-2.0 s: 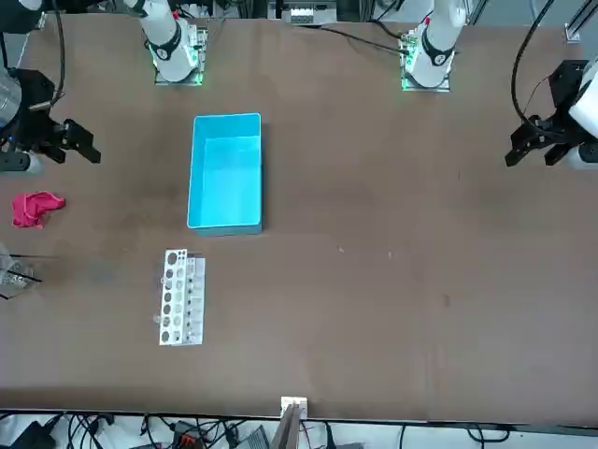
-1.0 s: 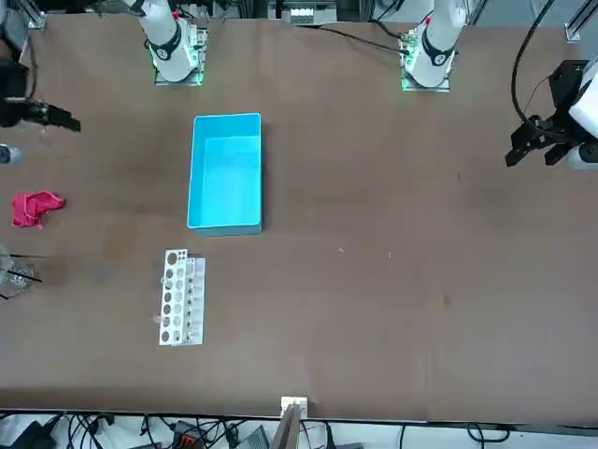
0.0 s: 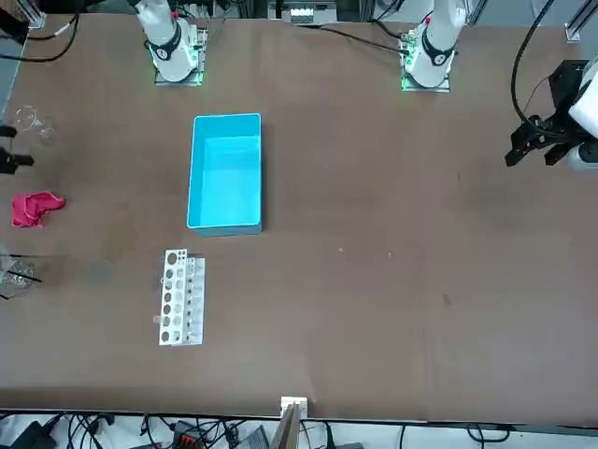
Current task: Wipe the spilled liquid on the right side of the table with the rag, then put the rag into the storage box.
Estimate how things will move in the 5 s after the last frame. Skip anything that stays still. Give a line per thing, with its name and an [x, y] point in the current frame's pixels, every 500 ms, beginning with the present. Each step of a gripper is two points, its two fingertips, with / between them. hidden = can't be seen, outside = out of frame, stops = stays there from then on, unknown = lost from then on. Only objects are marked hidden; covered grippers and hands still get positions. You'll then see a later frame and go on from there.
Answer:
pink rag: [35, 208] [35, 208] [35, 208] [36, 208] [36, 208] [36, 208] [35, 207] [35, 207] [34, 207] [34, 210] [99, 227]
left gripper: [33, 162]/[16, 133] [32, 191]/[24, 163] [34, 211]/[30, 185] [36, 211]/[32, 186] [35, 198]/[32, 178] [35, 201]/[32, 181] [34, 200]/[32, 185] [32, 198]/[31, 189] [28, 195]/[28, 190] [54, 218]/[53, 213] [134, 250]/[133, 245]

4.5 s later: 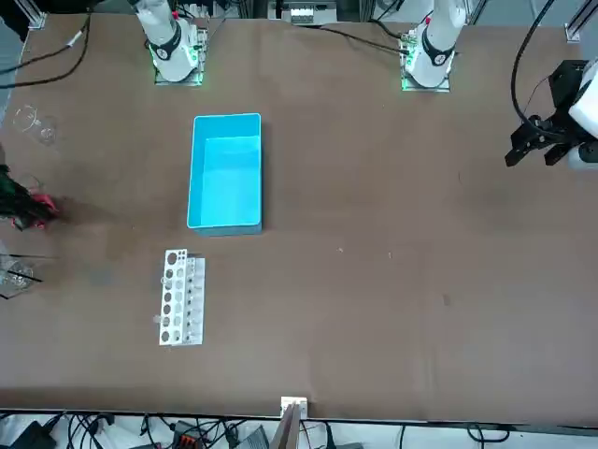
pink rag: [34, 210] [99, 227] [138, 251] [145, 241] [152, 232] [161, 223] [148, 212] [119, 199] [72, 185] [48, 183] [65, 197]
left gripper: [54, 218]/[53, 213] [134, 250]/[133, 245] [178, 252]/[177, 247] [177, 227]/[176, 222] [177, 201]/[176, 197] [174, 181]/[174, 176] [124, 173]/[124, 168] [71, 169]/[71, 165] [21, 157]/[21, 152] outside outside

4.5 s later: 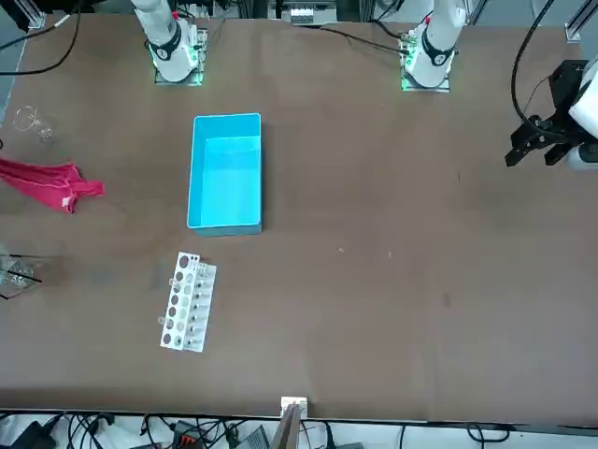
pink rag: [48, 183] [65, 197] [83, 211] [101, 224] [134, 240] [142, 247] [142, 242] [142, 236] [131, 224] [116, 210] [102, 195]
left gripper: outside outside outside [135, 246]/[135, 241] [165, 266]/[164, 262] [174, 271]/[174, 267] [165, 246]/[165, 241] [156, 221]/[155, 216] [132, 203]/[131, 199] [103, 188]/[103, 184] [75, 173]/[74, 169]

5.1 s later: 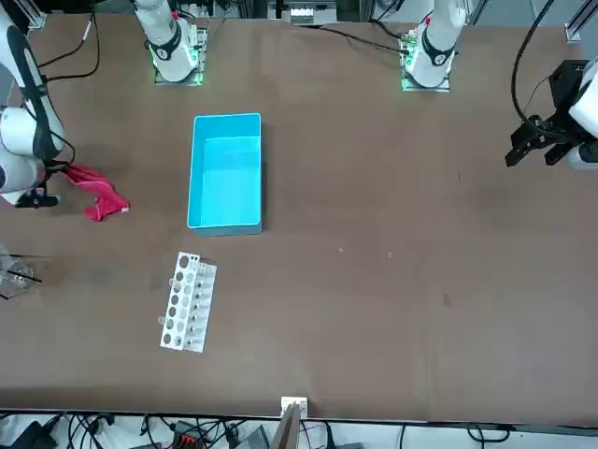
pink rag: [98, 192] [93, 194] [88, 196] [87, 202] [99, 221] [111, 239] [132, 251] [142, 249] [143, 236] [141, 234] [135, 225]
left gripper: [67, 169]/[66, 166] [59, 188]/[58, 184] [51, 207]/[50, 202] [53, 226]/[52, 221] [86, 246]/[86, 242] [120, 267]/[120, 262] [147, 264]/[147, 260] [156, 230]/[155, 225] [155, 203]/[154, 199] [145, 200]/[144, 195] [119, 194]/[119, 189]

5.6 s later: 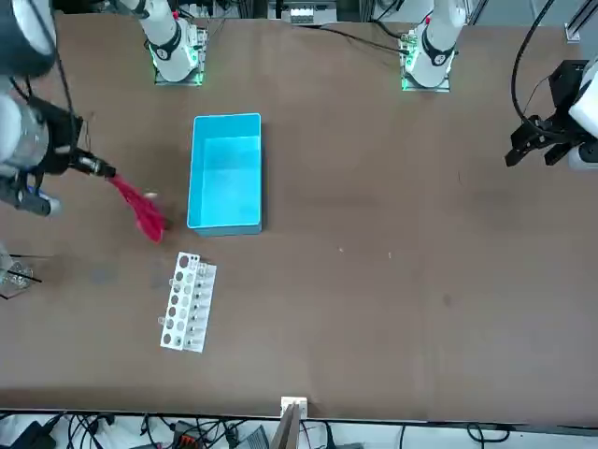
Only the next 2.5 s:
pink rag: [143, 210] [150, 170] [167, 157] [194, 170] [220, 184] [234, 191]
left gripper: [114, 175]/[115, 171] [129, 120]/[131, 116] [139, 99]/[141, 93] [145, 112]/[146, 101] [150, 125]/[150, 110] [153, 132]/[152, 114]

